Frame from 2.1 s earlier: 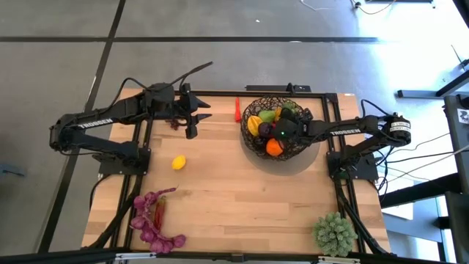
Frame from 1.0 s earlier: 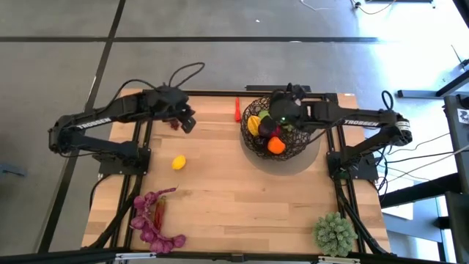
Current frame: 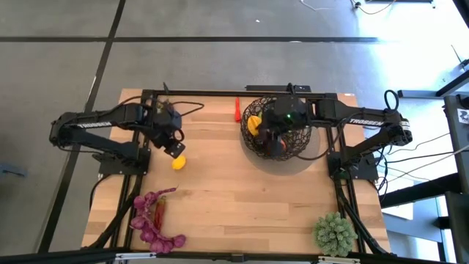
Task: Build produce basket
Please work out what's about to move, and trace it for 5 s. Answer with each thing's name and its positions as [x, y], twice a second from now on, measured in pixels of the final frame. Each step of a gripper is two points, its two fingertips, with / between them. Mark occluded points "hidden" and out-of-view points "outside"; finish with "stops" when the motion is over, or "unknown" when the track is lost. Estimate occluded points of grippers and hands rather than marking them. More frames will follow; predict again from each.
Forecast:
yellow lemon: [179, 162] [179, 162] [179, 162] [179, 162] [179, 162] [179, 162] [179, 162] [180, 162] [180, 161] [194, 156] [208, 144]
robot's left gripper: [172, 148]/[177, 151] [168, 155]/[173, 158] [173, 159]/[177, 162] [174, 159]/[178, 162] [174, 157]/[181, 163] [175, 160]/[184, 168] [178, 159]/[186, 167] [180, 159]/[189, 167] [180, 161]/[187, 167] [192, 161]/[196, 166] [213, 140]/[215, 147]
robot's right gripper: [255, 137]/[255, 129] [254, 151]/[252, 144] [247, 148]/[246, 142] stops

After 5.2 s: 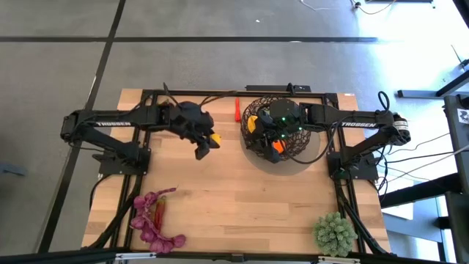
robot's left gripper: [218, 139]/[219, 146] [219, 144]/[219, 151] [219, 143]/[219, 150] [219, 143]/[219, 150] [219, 145]/[219, 152] [219, 145]/[219, 151] [219, 145]/[219, 152] [219, 147]/[219, 153] [219, 147]/[219, 153] [220, 145]/[220, 153] [215, 148]/[216, 156]
robot's right gripper: [246, 148]/[245, 141] [238, 145]/[237, 138] [232, 135]/[231, 128] [232, 137]/[231, 127] [223, 147]/[220, 137] [223, 146]/[220, 136] [221, 149]/[217, 140] stops

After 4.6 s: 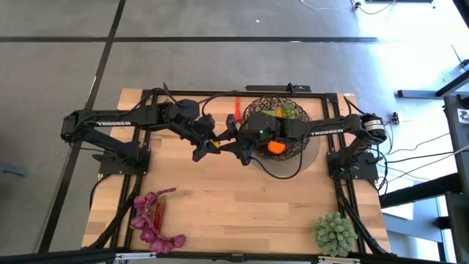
yellow lemon: [214, 144] [210, 147] [210, 146] [213, 138] [231, 138] [249, 137] stops
robot's left gripper: [221, 145]/[221, 153] [214, 148]/[215, 156] [215, 146]/[215, 154] [219, 138]/[219, 147] [239, 136]/[238, 146] [258, 134]/[256, 144] stops
robot's right gripper: [217, 147]/[214, 140] [219, 149]/[216, 142] [220, 139]/[219, 131] [239, 132]/[239, 123] [267, 131]/[268, 122] [271, 135]/[273, 127] [263, 138]/[264, 129] [259, 135]/[259, 127] [260, 138]/[259, 130] [260, 136]/[259, 130] [257, 137]/[255, 126]

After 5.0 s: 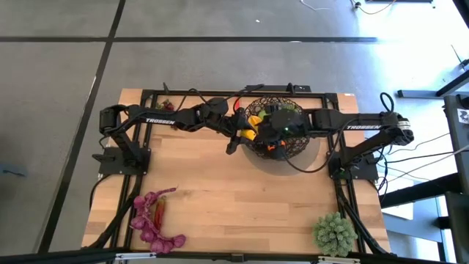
yellow lemon: [248, 134] [247, 137] [246, 139] [245, 141] [244, 141] [244, 141] [243, 143] [240, 143] [239, 144] stops
robot's left gripper: [257, 133]/[255, 142] [256, 138]/[254, 147] [255, 140]/[253, 148] [255, 141]/[252, 149] [255, 141]/[252, 149] [254, 140]/[251, 149] [252, 142]/[250, 150] [247, 144]/[245, 152] [247, 145]/[245, 153] [247, 147]/[244, 155] [248, 149]/[245, 156]
robot's right gripper: [257, 137]/[255, 126] [254, 142]/[249, 132] [252, 145]/[245, 136] [248, 145]/[242, 137] [247, 144]/[242, 137] [248, 144]/[243, 137] [250, 148]/[245, 141] [250, 153]/[246, 147] [247, 148]/[244, 140] [248, 153]/[242, 142] [243, 151]/[238, 140]

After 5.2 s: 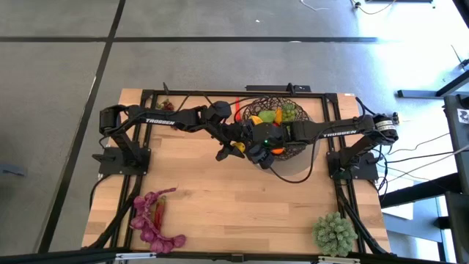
yellow lemon: [238, 147] [237, 147] [202, 172] [184, 164] [166, 157] [163, 157] [161, 157] [158, 158] [155, 158] [158, 158] [186, 146]
robot's left gripper: [248, 149]/[245, 156] [249, 149]/[246, 156] [247, 148]/[244, 156] [224, 148]/[224, 154] [187, 139]/[191, 146] [163, 144]/[170, 150] [161, 150]/[167, 157] [158, 153]/[164, 160] [156, 154]/[162, 161] [158, 156]/[162, 160] [190, 143]/[193, 147]
robot's right gripper: [243, 152]/[238, 141] [240, 151]/[235, 141] [240, 151]/[235, 141] [238, 152]/[235, 140] [240, 152]/[238, 140] [240, 151]/[238, 140] [240, 151]/[238, 139] [240, 150]/[238, 139] [240, 151]/[238, 139] [240, 151]/[238, 139] [249, 146]/[247, 134]

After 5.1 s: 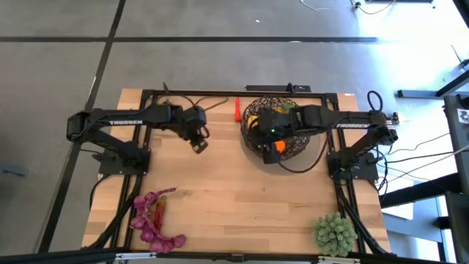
yellow lemon: [193, 143] [237, 129] [259, 138] [260, 145] [259, 143] [258, 140] stops
robot's left gripper: [198, 138]/[201, 142] [239, 121]/[240, 126] [262, 138]/[262, 143] [263, 142]/[263, 147] [261, 140]/[261, 146] [259, 135]/[260, 141] stops
robot's right gripper: [253, 145]/[251, 133] [266, 136]/[266, 124] stops

